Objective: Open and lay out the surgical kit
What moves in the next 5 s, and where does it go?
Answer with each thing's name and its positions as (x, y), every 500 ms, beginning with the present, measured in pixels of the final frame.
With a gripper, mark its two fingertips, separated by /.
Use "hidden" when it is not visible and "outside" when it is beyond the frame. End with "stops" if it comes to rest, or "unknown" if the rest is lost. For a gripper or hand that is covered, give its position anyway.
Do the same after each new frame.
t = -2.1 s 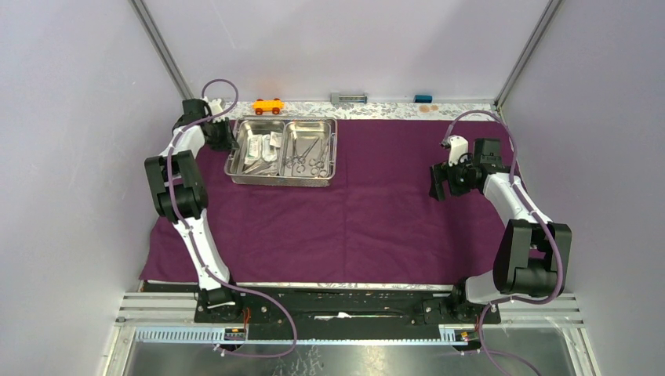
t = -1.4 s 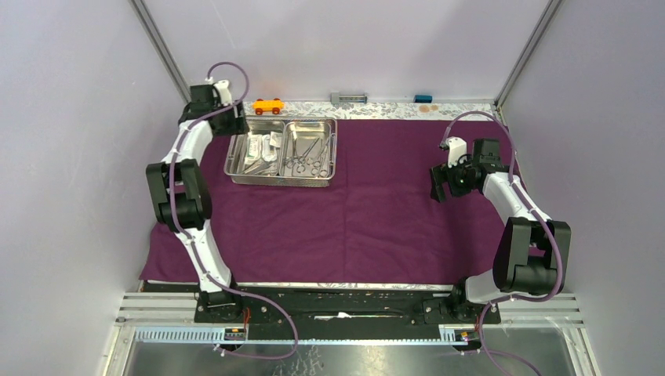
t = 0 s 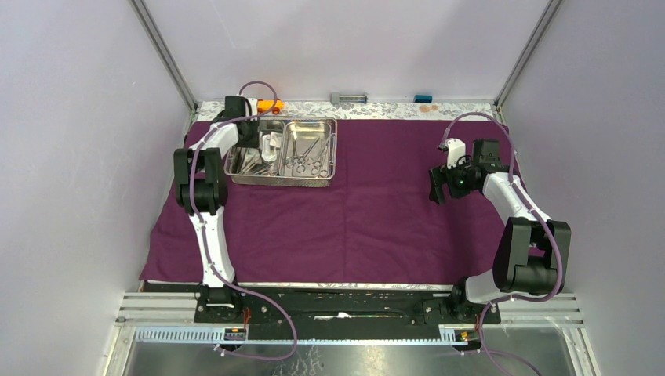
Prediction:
long white gauze packet: (253, 150) (253, 151) (249, 146) (239, 178) (225, 225) (234, 233) stops
robot's left gripper: (252, 147)/(257, 147) (254, 145)/(254, 145) (249, 139)/(249, 139) (240, 174)/(240, 174) (228, 222)/(228, 222) (232, 227)/(238, 229) (235, 211)/(250, 216) (251, 144)/(267, 145) (265, 141)/(276, 140) (273, 142)/(275, 142) (273, 141)/(273, 141)

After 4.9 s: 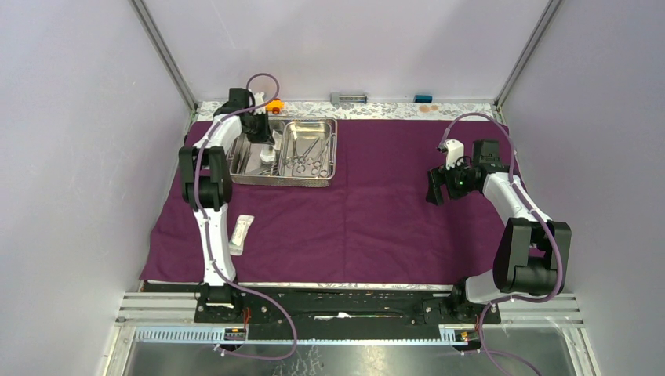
small square white packet: (273, 140) (269, 143) (268, 194) (278, 220) (279, 223) (279, 226) stops
robot's left gripper: (274, 142)/(274, 142) (266, 147)/(266, 147) (264, 198)/(264, 198) (274, 222)/(274, 222) (270, 226)/(278, 226) (270, 218)/(280, 218) (280, 210)/(289, 211) (283, 215)/(289, 216) (283, 218)/(285, 219) (281, 219)/(284, 220) (268, 221)/(273, 223)
robot's right gripper: (426, 199)/(447, 190) (426, 199)/(447, 190) (426, 195)/(447, 185) (428, 190)/(450, 180) (429, 193)/(451, 183) (429, 194)/(451, 184) (428, 195)/(450, 185) (428, 196)/(450, 186) (428, 196)/(450, 186) (427, 196)/(449, 186) (384, 196)/(400, 176)

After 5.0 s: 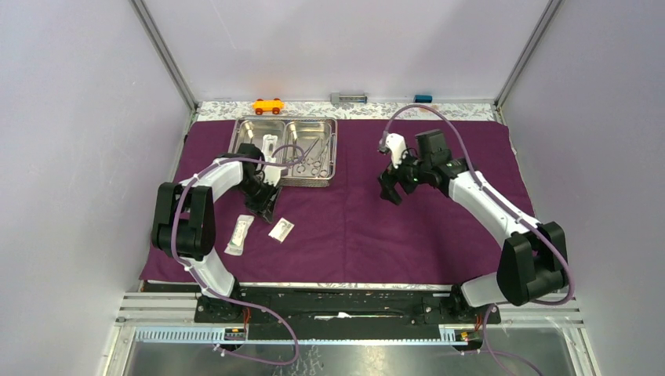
clear and white oblong pouch: (269, 149) (269, 149) (269, 149) (269, 149) hidden (269, 149) (269, 149) (267, 149) (264, 146) (254, 177) (255, 207)
robot's left gripper: (267, 221)/(272, 223) (268, 226)/(271, 228) (271, 234)/(274, 236) (268, 235)/(270, 237) (255, 155)/(263, 158) (263, 140)/(276, 142) (265, 145)/(275, 147) (268, 145)/(271, 145) (267, 144)/(268, 144) (259, 173)/(260, 173) (259, 206)/(261, 206)

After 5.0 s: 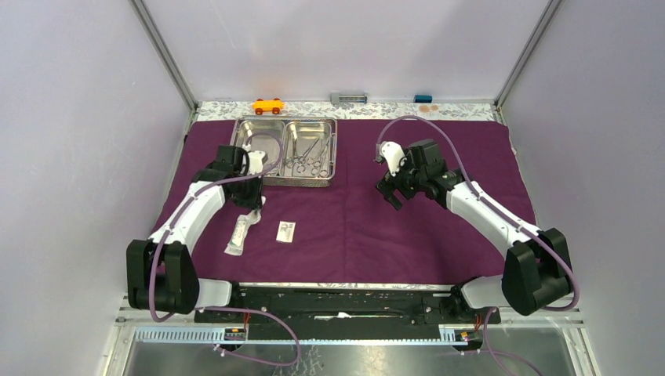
clear and white oblong pouch: (256, 209) (259, 228) (260, 233) stops
robot's left gripper: (259, 207)/(261, 208) (262, 227)/(265, 228) (261, 229)/(268, 230) (257, 220)/(270, 222) (252, 195)/(271, 201) (247, 165)/(274, 170) (248, 140)/(273, 141) (270, 126)/(297, 132) (283, 128)/(307, 136) (296, 132)/(317, 140) (282, 135)/(300, 141)
robot's right gripper: (385, 198)/(402, 176) (385, 198)/(402, 175) (386, 198)/(403, 175) (387, 198)/(403, 175) (389, 197)/(406, 175) (396, 184)/(421, 167) (393, 164)/(420, 150) (393, 174)/(419, 160) (400, 175)/(425, 160) (405, 176)/(430, 163) (406, 177)/(430, 163)

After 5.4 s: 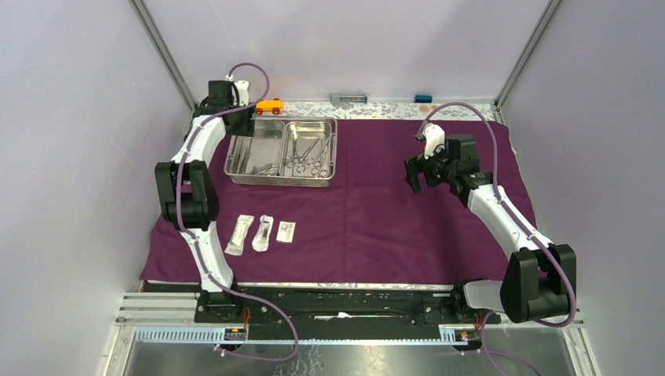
slim metal scalpel handle: (241, 157) (241, 157) (241, 157) (241, 157) (240, 157) (264, 163) (300, 170) (330, 170) (340, 167) stops
robot's left gripper: (241, 132)/(255, 133) (247, 150)/(257, 152) (248, 153)/(258, 154) (252, 154)/(254, 154) (252, 151)/(252, 151) (269, 139)/(269, 139) (312, 156)/(312, 156) (340, 150)/(340, 150) (347, 147)/(347, 147) stops
robot's right gripper: (406, 179)/(430, 165) (406, 180)/(430, 166) (407, 180)/(431, 166) (407, 180)/(431, 166) (407, 180)/(431, 166) (407, 180)/(430, 166) (389, 175)/(409, 162) (346, 175)/(358, 164) (337, 174)/(347, 167) (337, 176)/(342, 173) (340, 175)/(340, 175)

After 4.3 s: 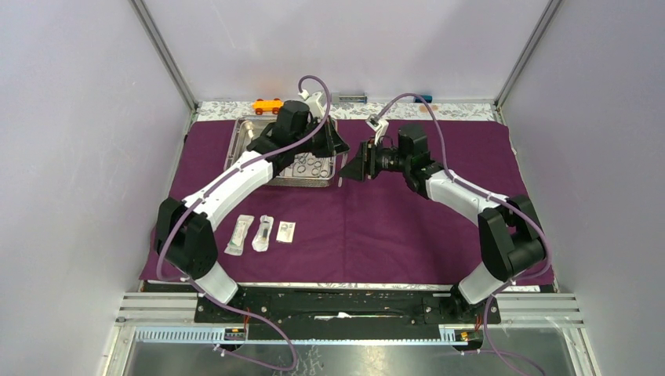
slim metal scalpel handle: (342, 168) (342, 169) (345, 169) (344, 176) (343, 181) (338, 182) (325, 192) (322, 219) (323, 228) stops
robot's left gripper: (349, 149)/(349, 149) (347, 150)/(347, 150) (339, 145)/(352, 147) (335, 150)/(347, 162) (346, 156)/(350, 163) (349, 163)/(349, 163) (329, 175)/(329, 175) (325, 215)/(325, 215) stops
robot's right gripper: (337, 174)/(344, 169) (337, 175)/(339, 174) (341, 175)/(341, 175) (342, 186)/(342, 186) (339, 187)/(339, 187) (340, 189)/(340, 185) (369, 177)/(379, 160) (397, 181)/(414, 166) stops

